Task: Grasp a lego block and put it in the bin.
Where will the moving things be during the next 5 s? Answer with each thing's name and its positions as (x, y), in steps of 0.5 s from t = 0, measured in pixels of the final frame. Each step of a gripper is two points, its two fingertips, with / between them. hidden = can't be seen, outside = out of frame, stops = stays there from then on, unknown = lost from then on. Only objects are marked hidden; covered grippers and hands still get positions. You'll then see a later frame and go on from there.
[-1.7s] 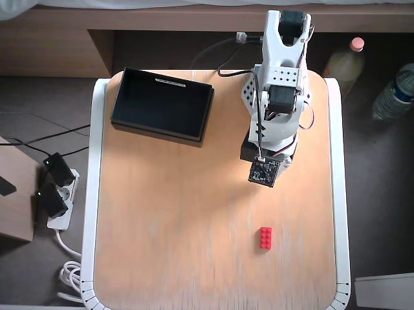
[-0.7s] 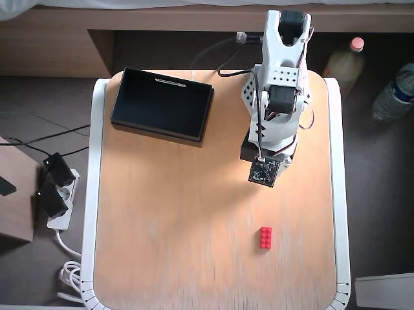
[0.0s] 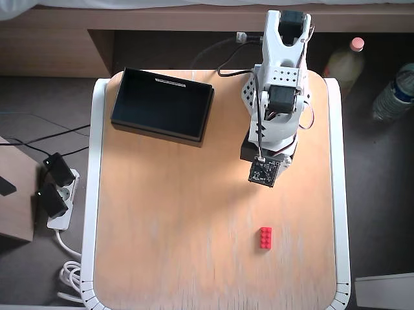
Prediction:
white robot gripper: (259, 180)/(267, 181) (259, 180)/(267, 181) (259, 180)/(267, 181) (259, 180)/(267, 180) (262, 184)/(270, 184) (264, 191)/(274, 192) (264, 211)/(281, 212) (262, 225)/(285, 227) (259, 232)/(283, 235) (256, 235)/(279, 238) (257, 237)/(273, 239)

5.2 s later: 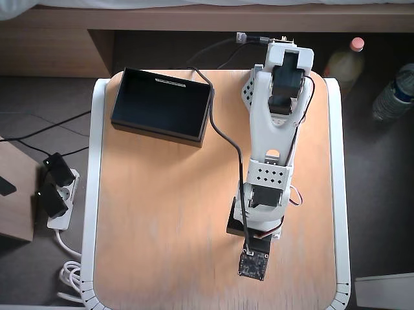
red lego brick: hidden hidden hidden (207, 186) (185, 155) (154, 109) (143, 97) (146, 102) (147, 105) (148, 107) (149, 109)
white robot gripper: (257, 237)/(270, 239) (248, 233)/(260, 236) (238, 229)/(250, 233) (212, 195)/(223, 202) (181, 150)/(189, 159) (154, 103)/(157, 115) (145, 92)/(146, 104) (148, 96)/(149, 108) (147, 99)/(149, 111) (146, 101)/(148, 114) (155, 113)/(158, 124)

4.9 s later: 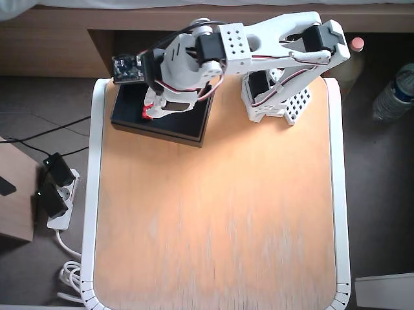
white robot gripper: (146, 103)/(148, 116) (192, 150)/(198, 156) (234, 184)/(242, 185) (255, 191)/(264, 191) (257, 188)/(265, 188) (258, 186)/(266, 187) (259, 182)/(267, 184) stops

